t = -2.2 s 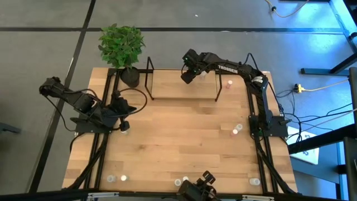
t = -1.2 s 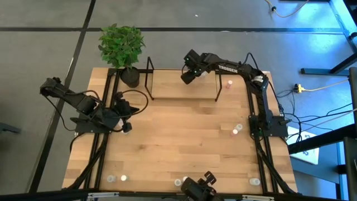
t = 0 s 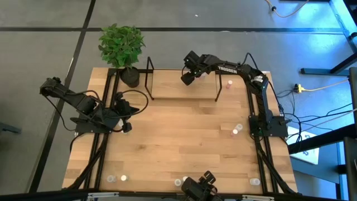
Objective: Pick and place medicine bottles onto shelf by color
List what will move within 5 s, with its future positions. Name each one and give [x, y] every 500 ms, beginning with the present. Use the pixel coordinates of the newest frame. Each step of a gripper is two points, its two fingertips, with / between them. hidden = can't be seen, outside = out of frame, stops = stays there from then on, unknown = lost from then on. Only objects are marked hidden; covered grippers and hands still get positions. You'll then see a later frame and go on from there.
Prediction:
robot's left gripper: [139, 110]/[139, 110] [139, 110]/[139, 110] [139, 110]/[139, 110] [139, 110]/[139, 110] [138, 118]/[138, 118] [132, 128]/[132, 128] [131, 128]/[131, 128] [128, 127]/[128, 127] [124, 129]/[124, 129] stops
robot's right gripper: [189, 77]/[194, 74] [188, 78]/[194, 73] [188, 76]/[194, 71] [185, 68]/[192, 63] [176, 90]/[180, 81] [176, 116]/[177, 106] [184, 119]/[184, 108] [180, 136]/[177, 124] [179, 134]/[176, 122] [181, 128]/[181, 117] [180, 128]/[180, 117]

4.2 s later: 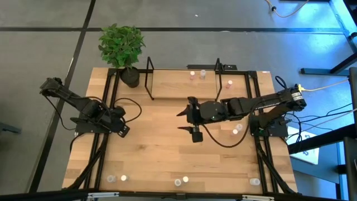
robot's left gripper: [124, 129]/[124, 129] [124, 129]/[124, 129] [124, 129]/[124, 129] [124, 128]/[124, 128] [120, 129]/[126, 131] [119, 129]/[129, 130] [120, 130]/[131, 132] [121, 130]/[131, 132] [128, 131]/[137, 134] [123, 131]/[131, 138] [130, 134]/[133, 144]

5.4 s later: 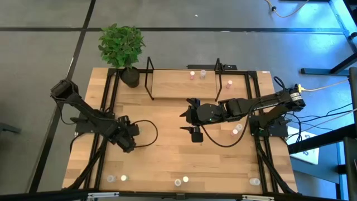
robot's left gripper: [132, 128]/[134, 139] [133, 125]/[135, 135] [134, 124]/[136, 134] [134, 124]/[136, 134] [134, 125]/[136, 135] [134, 126]/[136, 136] [135, 130]/[136, 135] [138, 131]/[138, 134] [149, 131]/[150, 133] [161, 122]/[162, 125] [172, 126]/[172, 128]
robot's right gripper: [180, 128]/[180, 117] [180, 128]/[180, 117] [180, 128]/[180, 117] [180, 128]/[180, 117] [180, 128]/[180, 117] [180, 128]/[180, 117] [180, 128]/[180, 117] [180, 128]/[180, 117] [182, 132]/[181, 120] [186, 131]/[186, 119] [188, 131]/[188, 119]

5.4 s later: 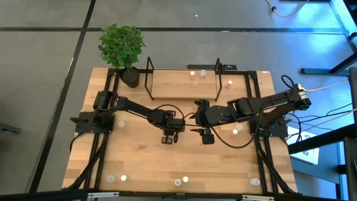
robot's left gripper: [173, 128]/[172, 131] [176, 130]/[176, 132] [178, 130]/[177, 132] [177, 130]/[177, 132] [178, 128]/[177, 134] [175, 124]/[175, 132] [165, 126]/[166, 133] [167, 129]/[168, 136] [169, 128]/[170, 135] stops
robot's right gripper: [191, 131]/[190, 119] [194, 124]/[195, 113] stops

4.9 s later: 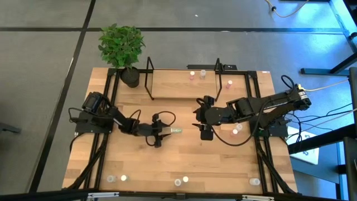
green bottle with white cap: [176, 131] [176, 131] [176, 131] [176, 131] [176, 131] [176, 131] [175, 131] [172, 123] [167, 110] [165, 103] hidden
robot's left gripper: [170, 127]/[171, 134] [171, 127]/[172, 134] [172, 128]/[173, 135] [173, 128]/[174, 135] [173, 129]/[174, 134] [174, 129]/[174, 133] [174, 130]/[174, 133] [167, 124]/[168, 128] [161, 110]/[162, 114] [160, 96]/[160, 100] [158, 96]/[158, 100]

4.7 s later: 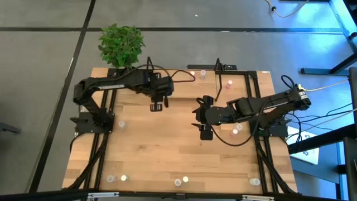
robot's left gripper: [161, 92]/[161, 96] [155, 103]/[155, 107] [160, 115]/[159, 118] [163, 118]/[162, 121] [162, 111]/[161, 114] [166, 93]/[165, 97] [168, 75]/[167, 79] [164, 71]/[164, 75] [157, 70]/[157, 73] [154, 71]/[155, 74] [156, 73]/[156, 76]

